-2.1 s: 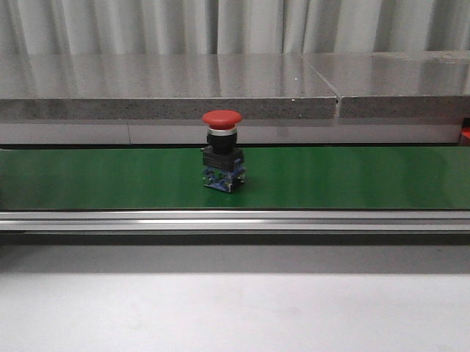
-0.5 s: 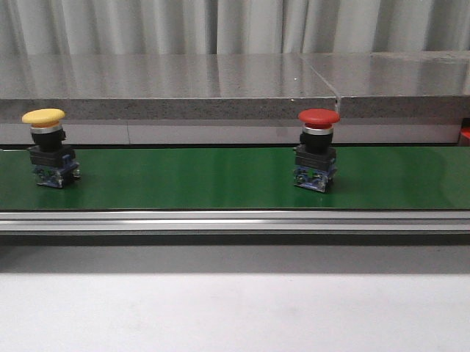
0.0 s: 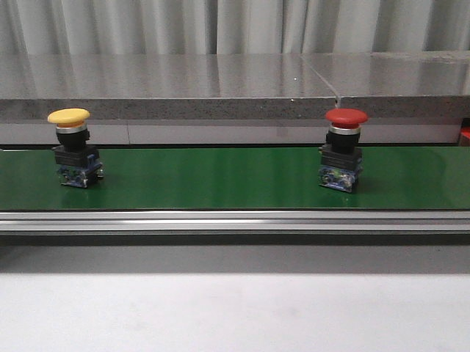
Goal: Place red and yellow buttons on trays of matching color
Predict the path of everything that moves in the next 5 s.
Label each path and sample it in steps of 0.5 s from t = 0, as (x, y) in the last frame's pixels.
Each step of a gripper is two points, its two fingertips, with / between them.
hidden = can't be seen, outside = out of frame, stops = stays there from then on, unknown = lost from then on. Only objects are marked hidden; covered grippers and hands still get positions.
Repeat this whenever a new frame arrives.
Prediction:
red push button: (343, 150) (371, 150) (399, 150) (428, 150) (449, 112) hidden hidden hidden hidden hidden hidden
yellow push button: (76, 148) (101, 148) (127, 147) (155, 147) (184, 147) (212, 147) (239, 147) (266, 147) (293, 147) (320, 146) (348, 146)
robot's right gripper: outside outside (450, 70)/outside (400, 120)/(447, 125) (422, 90)/(448, 94) outside outside outside outside outside outside

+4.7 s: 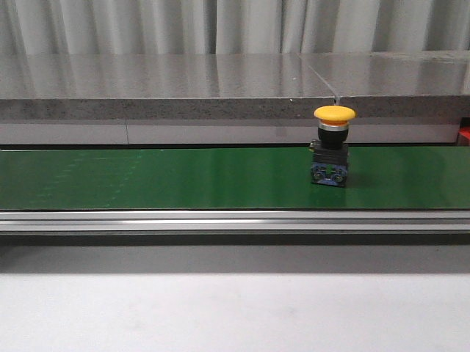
yellow push button: (331, 146) (360, 146) (389, 146) (419, 145) (447, 145) (459, 148) (468, 150) hidden hidden hidden hidden
robot's right gripper: outside outside outside (462, 49)/outside (437, 75)/outside (424, 136)/(455, 137) (439, 131)/(462, 134) outside outside outside outside

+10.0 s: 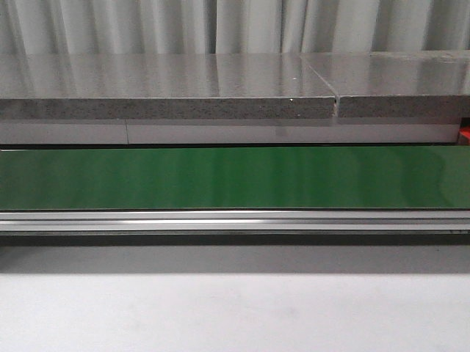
red push button: hidden hidden hidden hidden hidden hidden hidden hidden (2, 164) (10, 147) (28, 145)

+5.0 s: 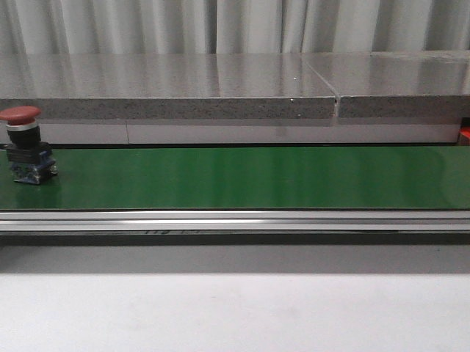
red push button: (28, 145) (54, 145) (82, 144) (112, 144) (137, 144) (165, 144) (191, 144) (217, 144) (245, 144) (269, 144) (297, 144)
yellow push button: hidden hidden hidden hidden hidden hidden hidden hidden (2, 161) (10, 148) (32, 148)

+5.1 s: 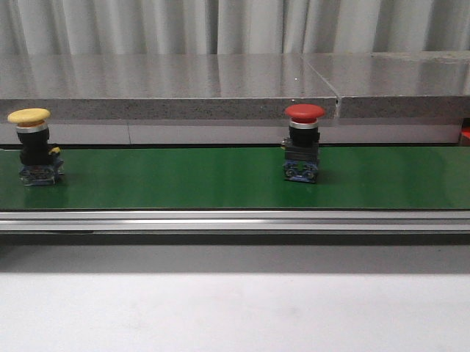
red push button: (303, 144) (330, 143) (357, 143) (385, 143) (413, 142) (442, 142) hidden hidden hidden hidden hidden
yellow push button: (36, 147) (62, 147) (88, 147) (115, 147) (143, 147) (171, 146) (199, 146) (225, 146) (251, 146) (277, 145) (304, 145)
robot's right gripper: outside outside outside outside outside (424, 104)/outside (429, 128)/(455, 128) outside outside outside outside

